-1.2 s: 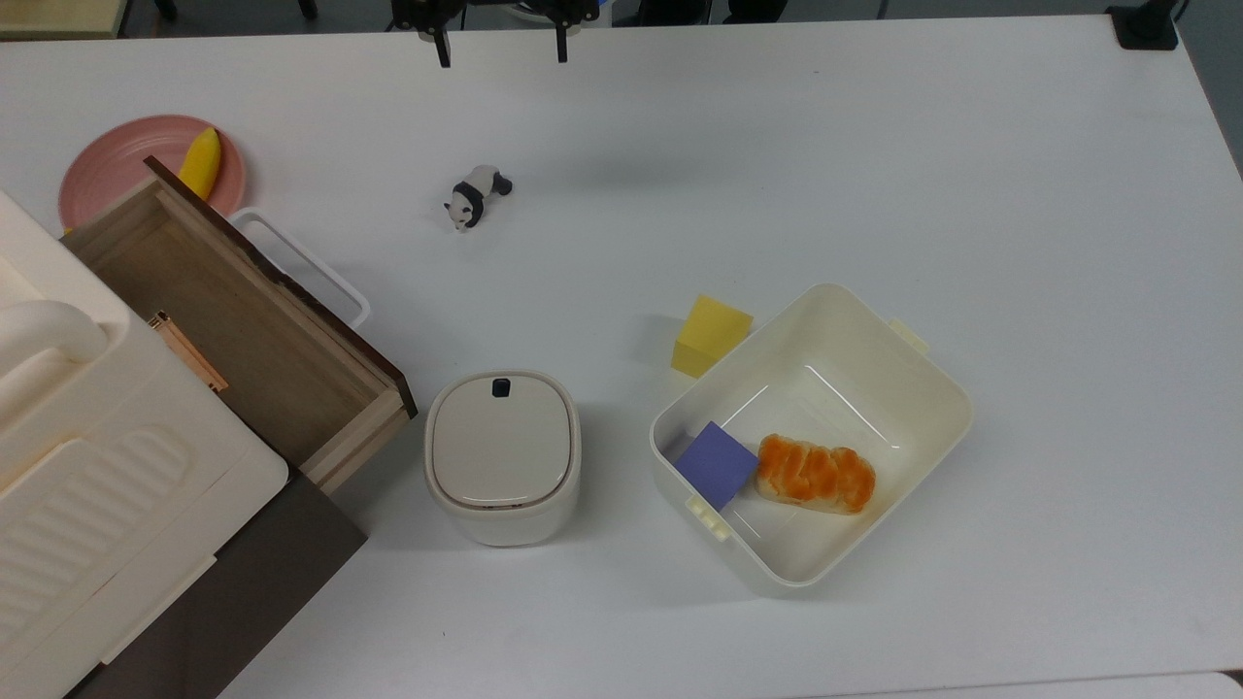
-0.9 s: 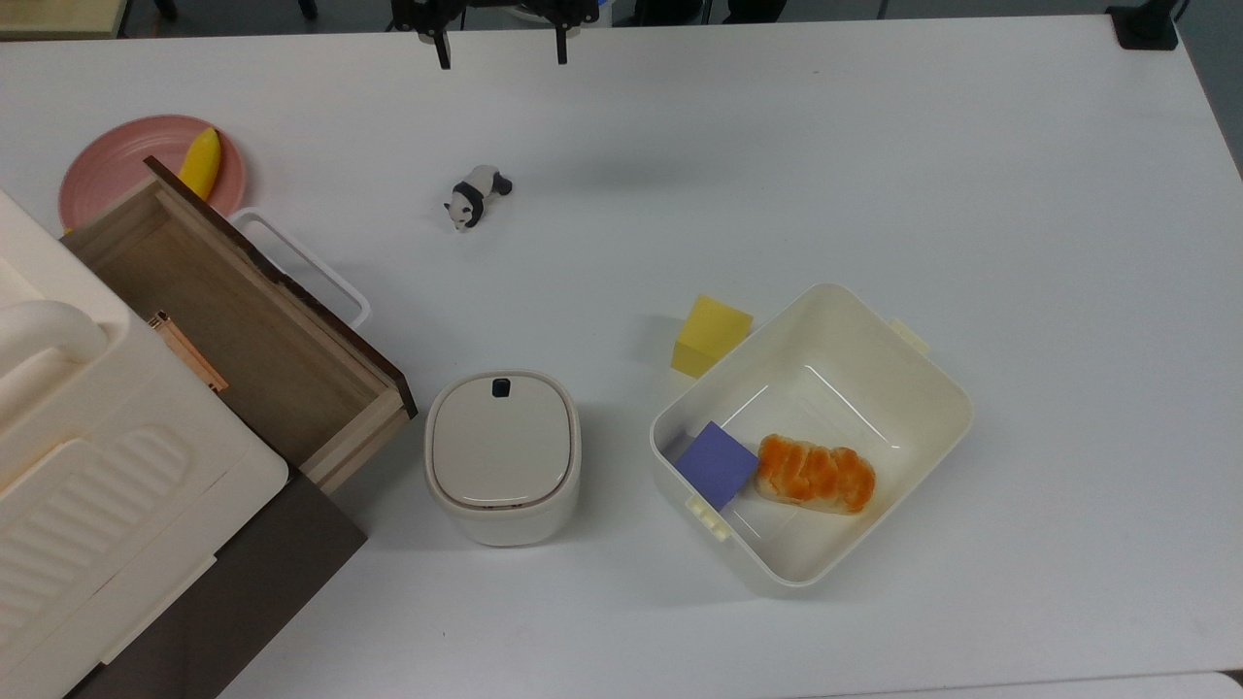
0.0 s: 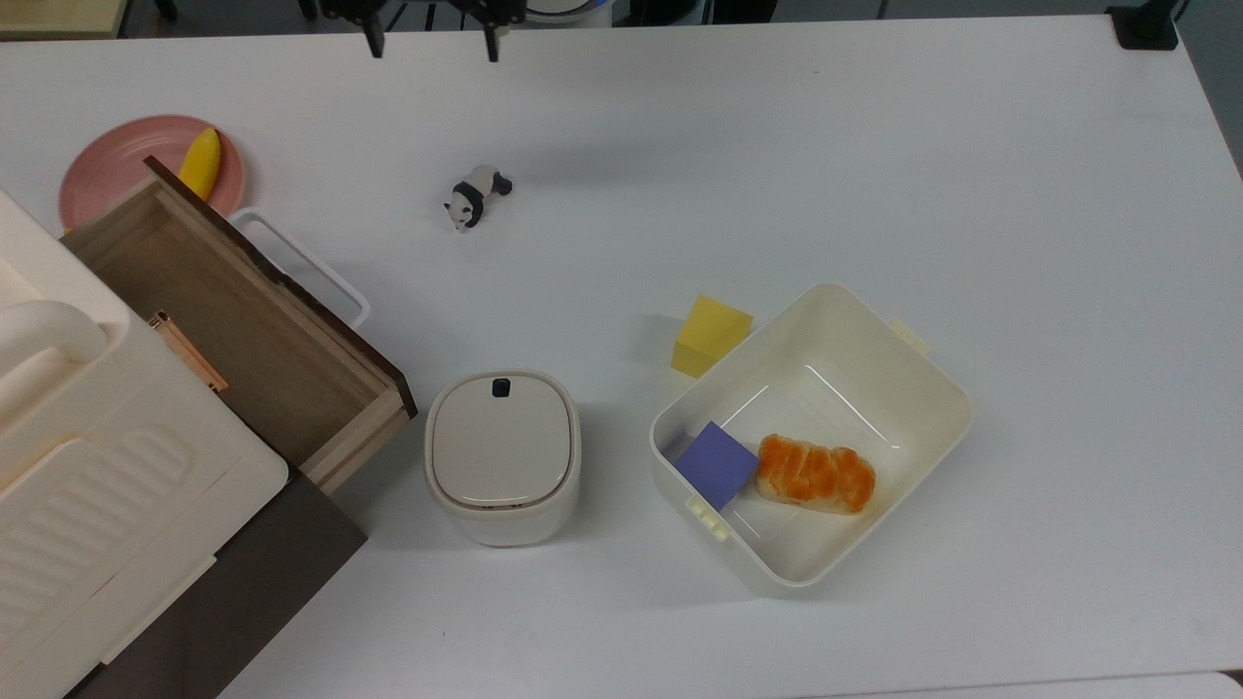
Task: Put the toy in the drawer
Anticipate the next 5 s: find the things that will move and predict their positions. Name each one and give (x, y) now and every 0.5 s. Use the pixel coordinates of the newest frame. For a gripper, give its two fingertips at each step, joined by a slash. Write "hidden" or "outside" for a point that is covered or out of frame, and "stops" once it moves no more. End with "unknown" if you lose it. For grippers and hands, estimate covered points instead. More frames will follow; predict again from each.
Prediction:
black and white toy panda: (476, 198) (476, 198) (476, 198) (476, 198) (476, 198) (467, 198) (437, 201) (351, 222) (265, 310) (278, 373) (295, 381)
gripper: (384, 52)/(489, 55) (347, 55)/(440, 70) (383, 134)/(464, 150) (413, 160)/(490, 174) (441, 190)/(507, 201) (458, 200)/(491, 206) (422, 200)/(459, 206) (340, 219)/(383, 226) (211, 276)/(265, 290) (213, 325)/(284, 343) (293, 322)/(372, 344)

